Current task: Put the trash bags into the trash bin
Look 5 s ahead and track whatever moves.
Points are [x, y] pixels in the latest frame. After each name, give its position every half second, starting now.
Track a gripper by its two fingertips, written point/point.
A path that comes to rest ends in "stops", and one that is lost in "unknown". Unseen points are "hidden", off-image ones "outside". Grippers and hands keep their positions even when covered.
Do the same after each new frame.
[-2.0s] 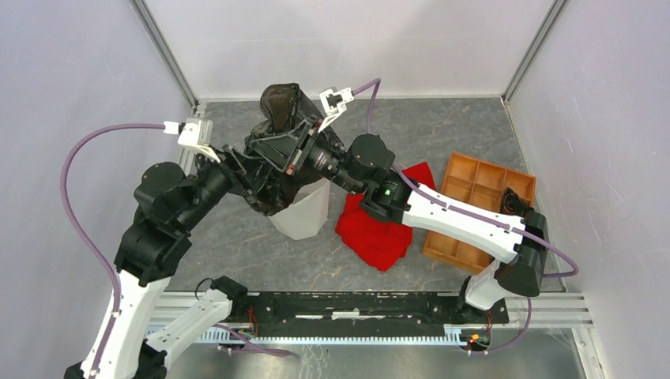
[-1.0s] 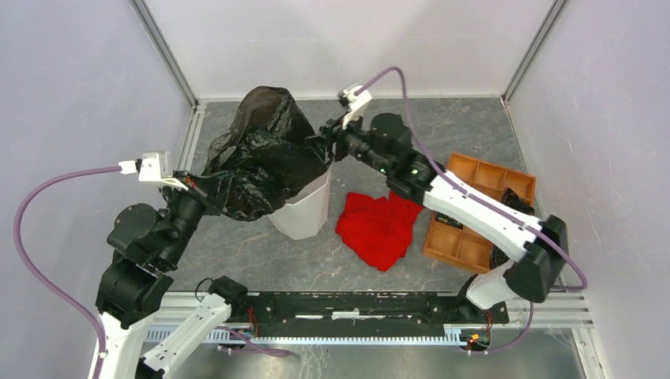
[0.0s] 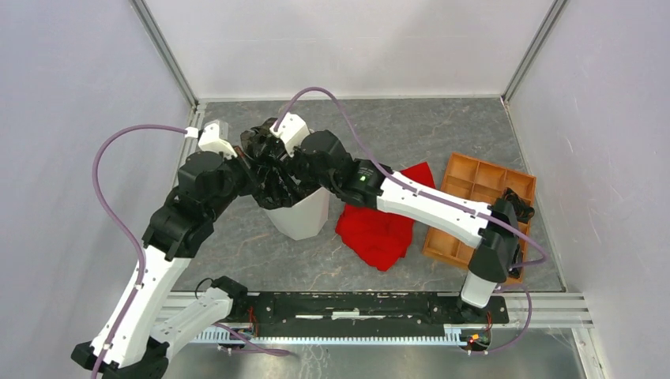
robot's left gripper: [268, 165]/[268, 165] [275, 162]/[275, 162] [269, 154]/[269, 154] [263, 165]/[263, 165] [265, 165]/[265, 165] [264, 167]/[264, 167] [237, 170]/[255, 163] [242, 172]/[253, 167] [258, 173]/[263, 170] [228, 182]/[228, 182] [224, 196]/[224, 196]
robot's right gripper: [286, 161]/[299, 149] [295, 155]/[311, 139] [281, 177]/[284, 175] [293, 174]/[309, 160] [263, 166]/[279, 161] [257, 154]/[268, 154] [272, 151]/[272, 151] [281, 161]/[281, 161] [282, 161]/[282, 161] [319, 160]/[319, 160] [348, 188]/[348, 188]

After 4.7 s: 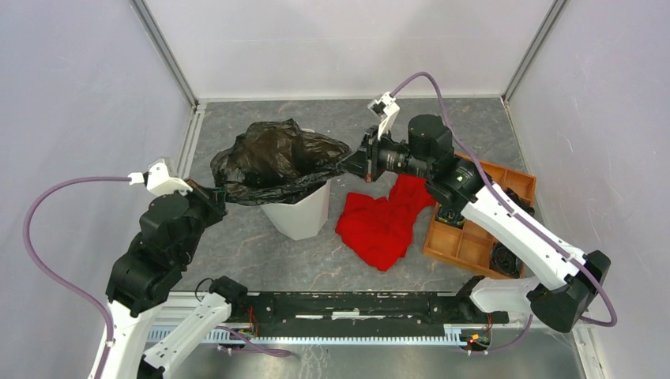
black trash bag: [276, 163] [278, 169] [280, 176] [283, 179] [287, 180] [289, 181] [289, 179] [291, 176] stops
robot's left gripper: [223, 188]/[223, 188] [228, 203]/[228, 203] [230, 213]/[230, 213] [229, 217]/[245, 208] [203, 202]/[230, 187] [215, 174]/[246, 161] [211, 159]/[245, 146] [212, 164]/[238, 154] [222, 157]/[232, 153] [234, 144]/[235, 144] [237, 156]/[237, 156]
robot's right gripper: [337, 165]/[337, 165] [349, 197]/[349, 197] [347, 201]/[347, 201] [350, 197]/[354, 193] [351, 176]/[368, 147] [311, 151]/[323, 126] [307, 132]/[308, 130] [313, 114]/[313, 114] [313, 117]/[313, 117] [313, 114]/[313, 114] [316, 129]/[316, 129]

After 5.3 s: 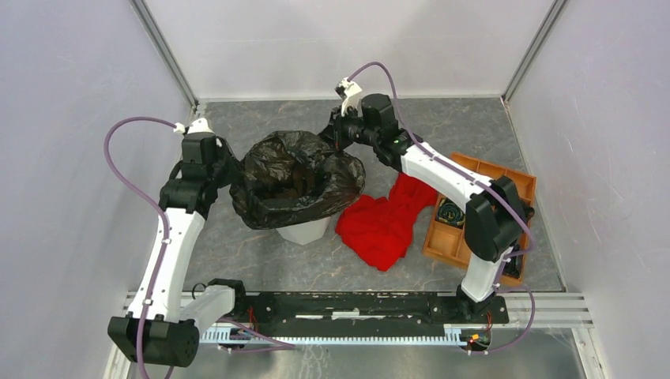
robot's left gripper: [230, 170]/[240, 165] [206, 187]/[228, 171] [222, 220]/[236, 202] [243, 216]/[248, 210] [262, 219]/[262, 219] [266, 228]/[266, 228] [231, 214]/[239, 203] [214, 188]/[236, 173] [243, 153]/[270, 146] [272, 138]/[302, 152] [270, 127]/[289, 134]
robot's right gripper: [318, 136]/[319, 135] [350, 130]/[366, 121] [353, 165]/[363, 158] [351, 169]/[354, 167] [346, 183]/[347, 183] [346, 190]/[350, 188] [358, 193]/[376, 181] [335, 230]/[344, 219] [331, 214]/[331, 214] [332, 217]/[332, 217] [335, 220]/[335, 220]

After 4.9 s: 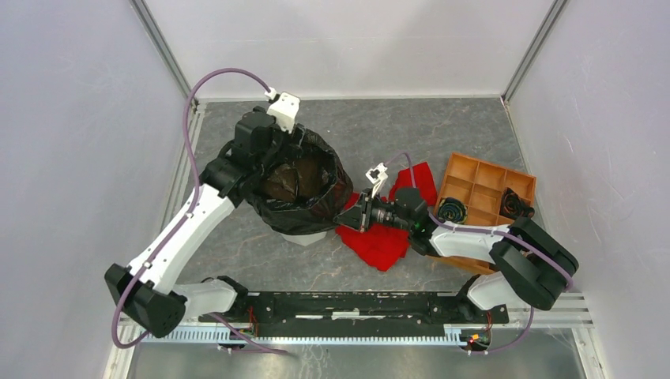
black trash bag: [297, 182] [299, 183] [299, 182] [298, 182] [298, 182] [298, 182] [298, 181] [299, 179] [299, 178] [291, 174] [263, 158]
white trash bin: [297, 187] [299, 185] [299, 184] [299, 184] [299, 184] [299, 184] [299, 183] [299, 181] [299, 180] [291, 176] [265, 161]
robot's left gripper: [270, 131]/[294, 141] [255, 123]/[283, 132] [260, 119]/[284, 125] [285, 158]/[291, 160] [284, 152]/[299, 155] [304, 170]/[312, 171] [311, 182]/[317, 183] [301, 176]/[320, 177] [296, 148]/[324, 152] [253, 146]/[281, 156] [218, 154]/[247, 165]
robot's right gripper: [334, 219]/[334, 219] [336, 221]/[336, 221] [336, 220]/[343, 216] [339, 220]/[346, 216] [337, 221]/[347, 215] [338, 221]/[353, 212] [343, 220]/[359, 211] [346, 223]/[364, 213] [347, 214]/[366, 194] [331, 222]/[346, 200] [293, 190]/[311, 172]

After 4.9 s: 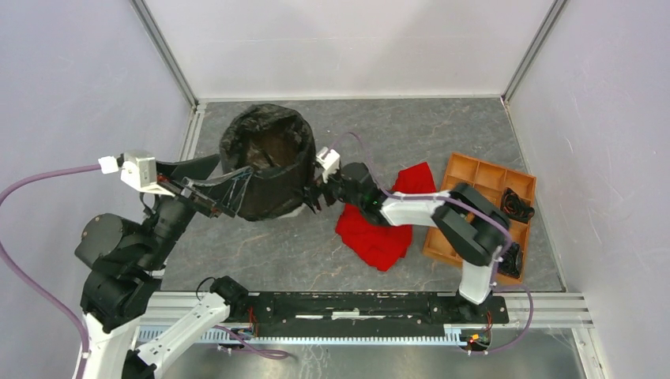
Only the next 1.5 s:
black trash bag: [268, 161] [232, 134] [202, 112] [202, 112]
white trash bin: [269, 164] [234, 139] [205, 118] [205, 118]
robot's left gripper: [222, 153]/[251, 164] [206, 159]/[236, 168] [220, 164]/[248, 172] [227, 152]/[256, 158]
robot's right gripper: [302, 198]/[320, 179] [245, 142]/[269, 133] [285, 164]/[311, 153] [375, 166]/[408, 148]

